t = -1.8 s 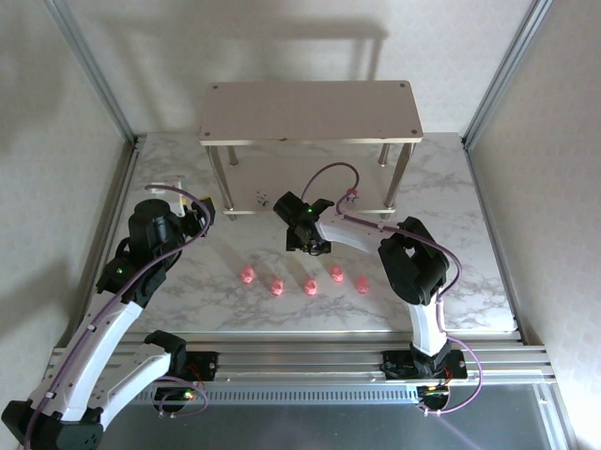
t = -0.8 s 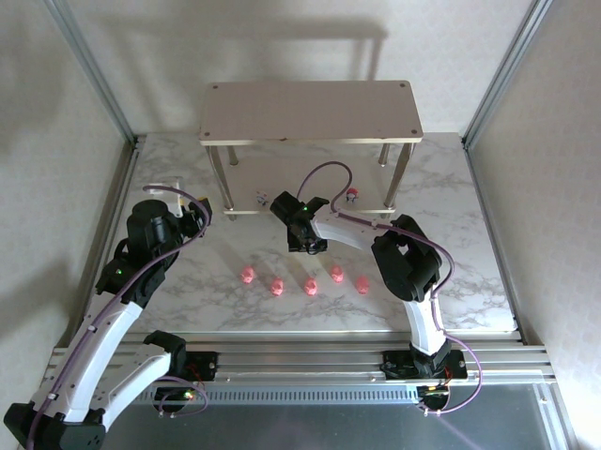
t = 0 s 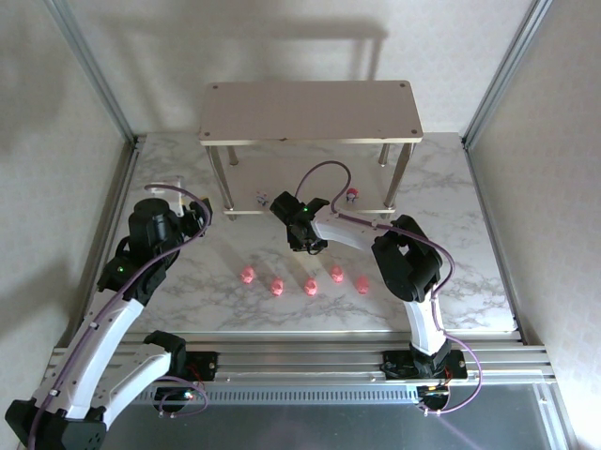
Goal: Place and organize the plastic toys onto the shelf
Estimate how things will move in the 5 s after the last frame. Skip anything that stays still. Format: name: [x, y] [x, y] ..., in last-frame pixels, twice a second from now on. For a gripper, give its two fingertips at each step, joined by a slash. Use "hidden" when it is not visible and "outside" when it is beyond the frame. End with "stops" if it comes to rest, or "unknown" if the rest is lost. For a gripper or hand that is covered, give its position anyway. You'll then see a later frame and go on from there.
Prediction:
robot's right gripper: [302, 244]/[313, 243] [303, 226]/[313, 224] [305, 204]/[315, 202] [308, 200]/[317, 198] [305, 199]/[314, 198] [303, 195]/[312, 195] [304, 199]/[313, 199] [305, 197]/[313, 198] [300, 193]/[308, 193] stops

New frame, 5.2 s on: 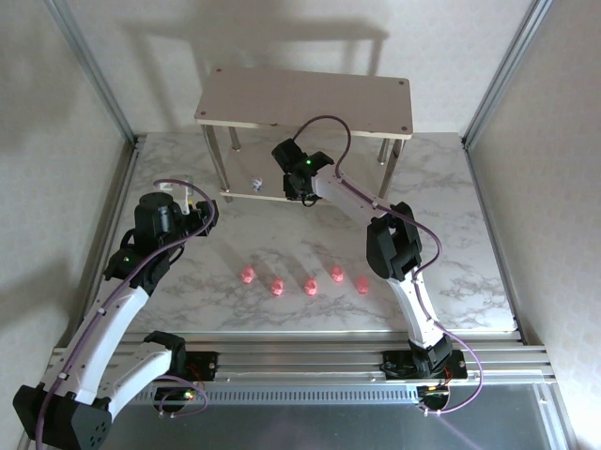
robot's left gripper: [191, 202]/[211, 201] [191, 202]/[211, 201] [190, 202]/[210, 201] [189, 201]/[210, 200] [189, 202]/[210, 201] [208, 225]/[224, 223] [212, 213]/[228, 211] [211, 214]/[227, 212] [213, 215]/[229, 213] [214, 207]/[230, 205] [218, 168]/[235, 166]
robot's right gripper: [297, 193]/[308, 193] [296, 192]/[310, 192] [295, 191]/[311, 191] [296, 196]/[318, 196] [299, 193]/[323, 191] [365, 281]/[387, 280] [357, 297]/[375, 297] [358, 286]/[372, 288] [357, 285]/[367, 285] [363, 260]/[363, 260] [394, 133]/[395, 133]

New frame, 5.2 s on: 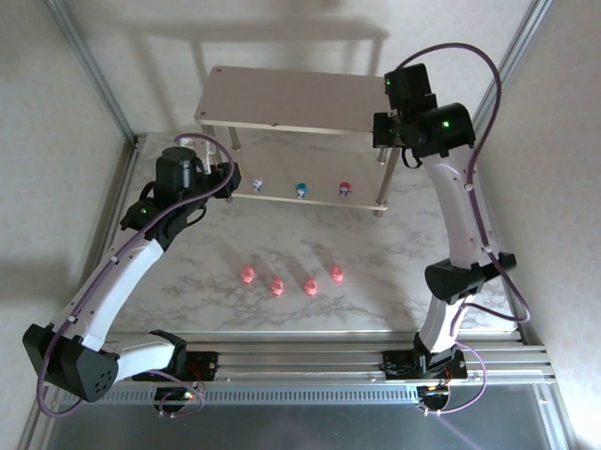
robot's left gripper: [219, 168]/[235, 167] [220, 168]/[237, 167] [221, 170]/[238, 169] [222, 170]/[238, 169] [222, 170]/[238, 169] [225, 176]/[243, 176] [238, 264]/[254, 263] [238, 276]/[254, 274] [238, 272]/[254, 272] [239, 273]/[252, 273] [244, 273]/[249, 273]
robot's right gripper: [391, 130]/[392, 130] [393, 128]/[394, 128] [388, 121]/[389, 121] [379, 121]/[389, 121] [375, 120]/[391, 119] [369, 119]/[396, 119] [407, 148]/[439, 151] [386, 168]/[416, 171] stops

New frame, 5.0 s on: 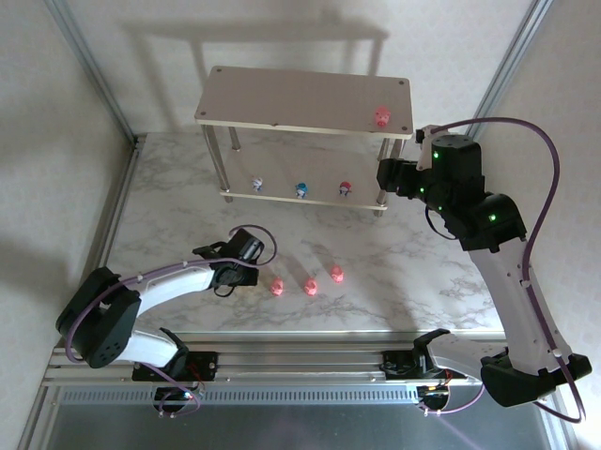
pink toy pig: hidden hidden [222, 82] hidden hidden hidden hidden hidden [224, 101] stops
robot's left gripper: [244, 273]/[249, 273] [244, 175]/[248, 175] [224, 90]/[227, 90] [224, 98]/[227, 97] [221, 99]/[227, 98] [218, 98]/[231, 98] [212, 101]/[231, 100] [171, 81]/[195, 79] [200, 223]/[215, 220] [207, 229]/[223, 227] [209, 229]/[225, 227]
robot's right gripper: [385, 166]/[415, 168] [382, 164]/[411, 166] [372, 154]/[401, 156] [369, 151]/[398, 153] [366, 151]/[395, 152] [366, 150]/[395, 151] [365, 150]/[394, 151] [357, 159]/[386, 158] [337, 270]/[361, 266] [331, 281]/[351, 279] [332, 275]/[348, 274]

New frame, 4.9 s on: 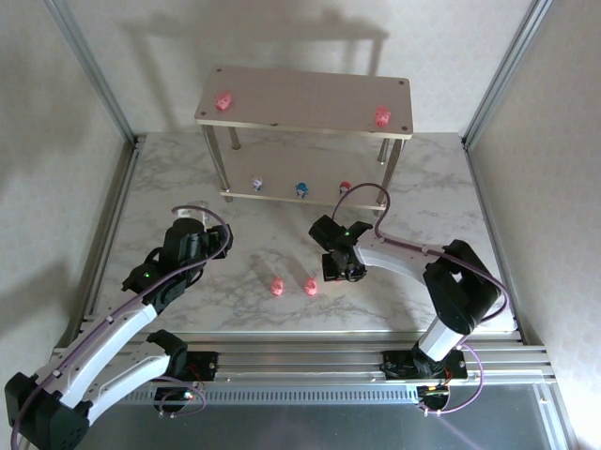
robot's left gripper: [209, 229]/[225, 227] [210, 230]/[226, 228] [214, 215]/[230, 213] [220, 185]/[237, 184] [220, 185]/[238, 184] [221, 186]/[239, 185] [220, 186]/[239, 185] [220, 186]/[239, 185] [220, 194]/[239, 193] [259, 269]/[275, 271] [268, 290]/[285, 292]
robot's right gripper: [332, 275]/[349, 274] [335, 276]/[345, 275] [325, 217]/[332, 216] [345, 121]/[354, 120] [346, 118]/[355, 117] [344, 116]/[353, 116] [339, 115]/[356, 115] [332, 114]/[354, 114] [333, 101]/[365, 101] [362, 136]/[396, 133] [352, 164]/[383, 160]

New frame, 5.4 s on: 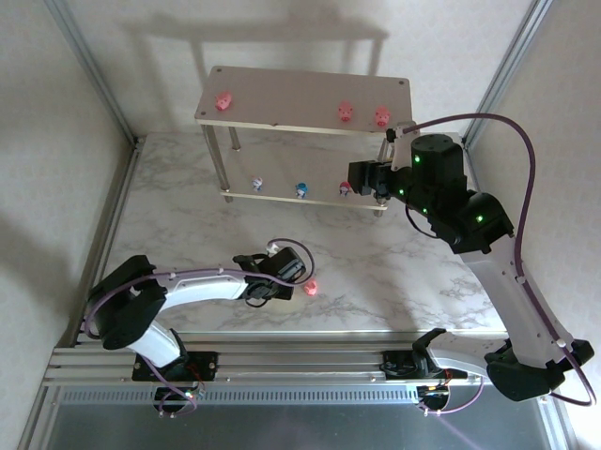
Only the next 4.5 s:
robot's left gripper: [276, 283]/[287, 285] [278, 280]/[279, 280] [247, 98]/[249, 98] [254, 97]/[256, 97] [256, 100]/[258, 100] [257, 102]/[259, 102] [253, 103]/[262, 103] [251, 104]/[264, 104] [249, 104]/[265, 104] [244, 99]/[261, 99]
robot's right gripper: [353, 166]/[385, 162] [354, 165]/[386, 162] [345, 163]/[376, 160] [338, 155]/[368, 152] [334, 155]/[364, 152] stops

